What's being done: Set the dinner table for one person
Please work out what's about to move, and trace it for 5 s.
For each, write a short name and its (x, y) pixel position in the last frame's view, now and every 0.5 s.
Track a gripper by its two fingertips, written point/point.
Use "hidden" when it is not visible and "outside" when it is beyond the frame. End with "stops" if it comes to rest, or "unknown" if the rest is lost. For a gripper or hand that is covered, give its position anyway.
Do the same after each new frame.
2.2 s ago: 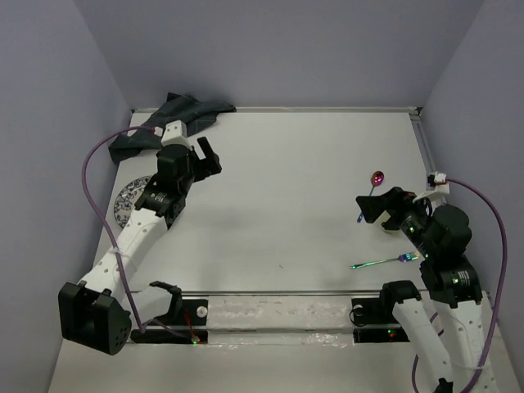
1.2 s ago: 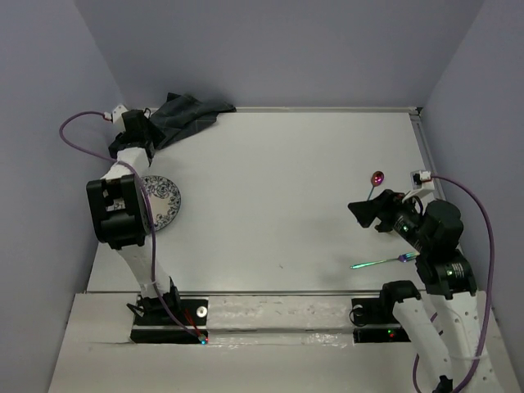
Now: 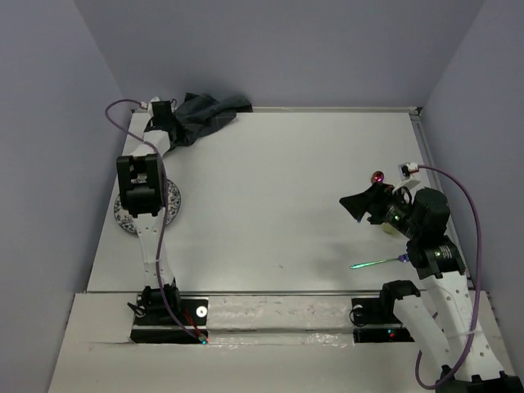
dark plaid cloth placemat: (199, 119) (262, 151) (278, 180) stops
robot's left gripper: (185, 133)/(185, 133) (257, 164)/(257, 164) (265, 175)/(278, 172) (252, 140)/(261, 138) (258, 148)/(267, 147) (264, 150)/(267, 150) (266, 151)/(266, 151) (258, 144)/(258, 144) (258, 136)/(264, 135) (263, 144)/(271, 143) (268, 148)/(271, 148)
robot's right gripper: (340, 198)/(355, 200) (339, 193)/(351, 196) (319, 204)/(327, 205) (316, 202)/(320, 202) (313, 211)/(319, 211) (310, 213)/(316, 213) (304, 208)/(316, 210) (296, 190)/(308, 193) stops

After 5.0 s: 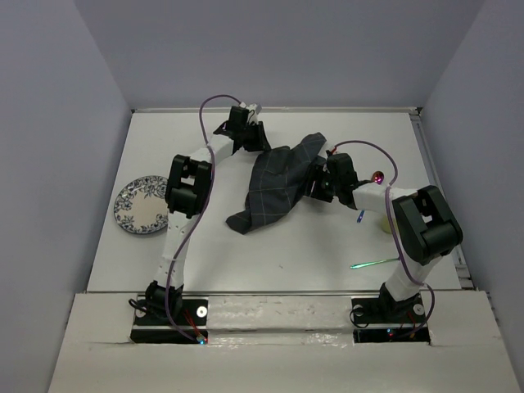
dark plaid cloth placemat: (278, 183) (278, 182) (285, 176) (282, 172) (261, 178) (255, 179) (255, 179) (257, 179) (266, 164) (279, 137) (276, 163)
robot's left gripper: (268, 148)/(271, 148) (268, 147)/(268, 147) (265, 128)/(265, 128) (257, 115)/(257, 115) (218, 190)/(218, 190) (218, 184)/(218, 184) (222, 183)/(222, 183) (223, 181)/(223, 181) (224, 146)/(224, 146) (206, 55)/(206, 55) (208, 177)/(208, 177)
robot's right gripper: (298, 191)/(309, 194) (298, 190)/(307, 193) (302, 186)/(302, 186) (333, 124)/(333, 124) (311, 176)/(329, 177) (310, 222)/(321, 224) (296, 222)/(304, 226) (304, 218)/(304, 218) (329, 185)/(329, 185) (379, 79)/(379, 79) (337, 202)/(341, 202)

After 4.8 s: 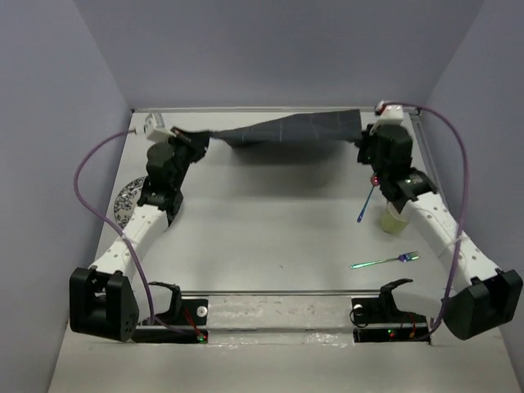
dark plaid cloth placemat: (288, 130) (273, 170) (268, 181) (267, 184) (267, 185) (270, 188) stops
blue floral plate: (147, 205) (147, 205) (147, 205) (147, 205) (147, 205) (147, 205) (147, 205) (147, 205) (147, 205) (150, 196) (160, 194)
robot's left gripper: (207, 132)/(207, 132) (205, 204)/(205, 204) (198, 210)/(198, 210) (189, 213)/(198, 205) (190, 193)/(200, 186) (189, 176)/(201, 170) (182, 177)/(192, 171) (147, 216)/(154, 206) (144, 242)/(151, 223) (147, 226)/(149, 219) (150, 217)/(150, 217)
robot's right gripper: (365, 141)/(365, 141) (327, 218)/(342, 219) (332, 222)/(345, 226) (338, 222)/(346, 225) (339, 222)/(339, 222) (340, 225)/(352, 230) (301, 211)/(301, 211) (273, 219)/(273, 219) (273, 214)/(273, 214) (276, 216)/(276, 216) (281, 211)/(281, 211)

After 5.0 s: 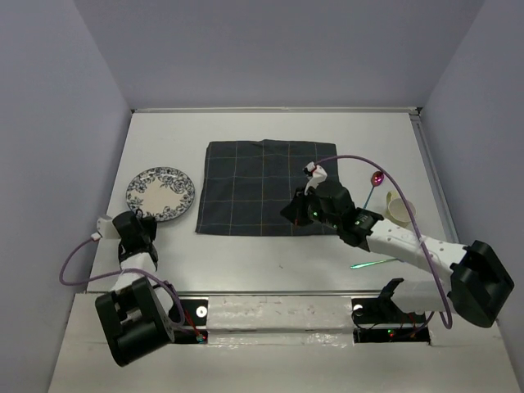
blue floral plate: (161, 194) (156, 159) (243, 161) (267, 183) (272, 187) stops
light green mug: (398, 214) (398, 214) (398, 214) (398, 214) (398, 214) (398, 214) (398, 214) (398, 214) (398, 213) (400, 206) (354, 158)
robot's left gripper: (150, 217)/(150, 217) (143, 186)/(143, 186) (216, 178)/(216, 178) (242, 193)/(242, 193) (246, 195)/(246, 195) (245, 198)/(248, 195) (238, 186)/(252, 175) (203, 161)/(226, 166) (199, 176)/(226, 184) stops
robot's right gripper: (281, 211)/(281, 211) (282, 214)/(284, 214) (315, 195)/(323, 196) (333, 191)/(341, 193) (335, 195)/(342, 197) (337, 195)/(345, 197) (369, 184)/(377, 188) (393, 189)/(403, 194) (387, 200)/(395, 204) (396, 202)/(396, 202) (341, 150)/(341, 150)

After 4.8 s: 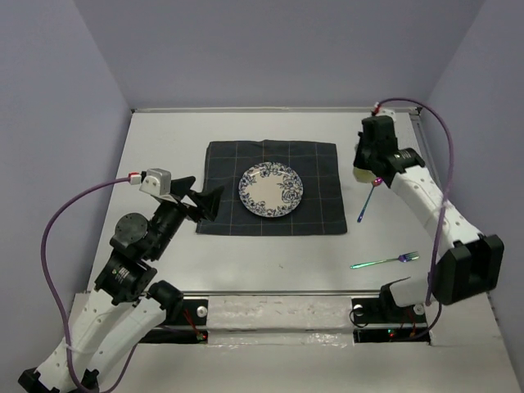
light green mug: (367, 164) (328, 145) (323, 140) stops
iridescent spoon: (370, 195) (370, 195) (370, 195) (370, 195) (370, 195) (370, 195) (370, 195) (370, 195) (373, 191) (342, 194) (315, 196)
robot's right gripper: (364, 158)/(364, 158) (321, 140)/(321, 140) (317, 134)/(317, 134) (316, 139)/(317, 139) (324, 137)/(335, 136) (371, 194)/(381, 198) (366, 201)/(373, 204) (368, 195)/(372, 196) (374, 195)/(374, 195) (327, 193)/(327, 193) (316, 190)/(316, 190)

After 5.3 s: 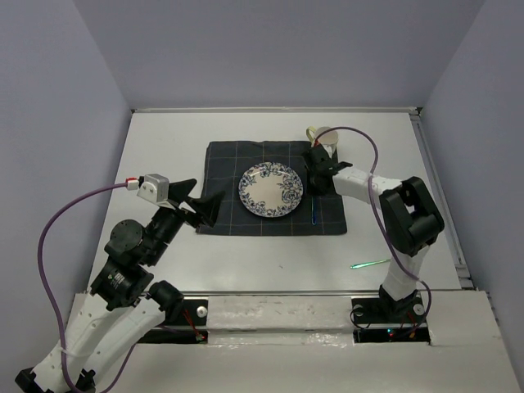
iridescent fork: (386, 260) (386, 260) (386, 260) (386, 260) (386, 260) (386, 260) (386, 260) (386, 258) (384, 243) (383, 232) (382, 230)
robot's left gripper: (197, 179)/(224, 190) (197, 179)/(224, 189) (193, 180)/(220, 191) (187, 185)/(213, 198) (186, 189)/(210, 204) (184, 190)/(208, 204) (186, 191)/(210, 205) (187, 191)/(211, 205) (190, 191)/(214, 205) stops
robot's right gripper: (314, 191)/(314, 191) (312, 185)/(313, 185) (320, 186)/(331, 188) (359, 235)/(376, 250) (369, 238)/(385, 261) (378, 244)/(387, 268) (379, 255)/(383, 265) (378, 252)/(381, 261) (376, 239)/(377, 242) (370, 229)/(375, 236) (372, 230)/(372, 230)

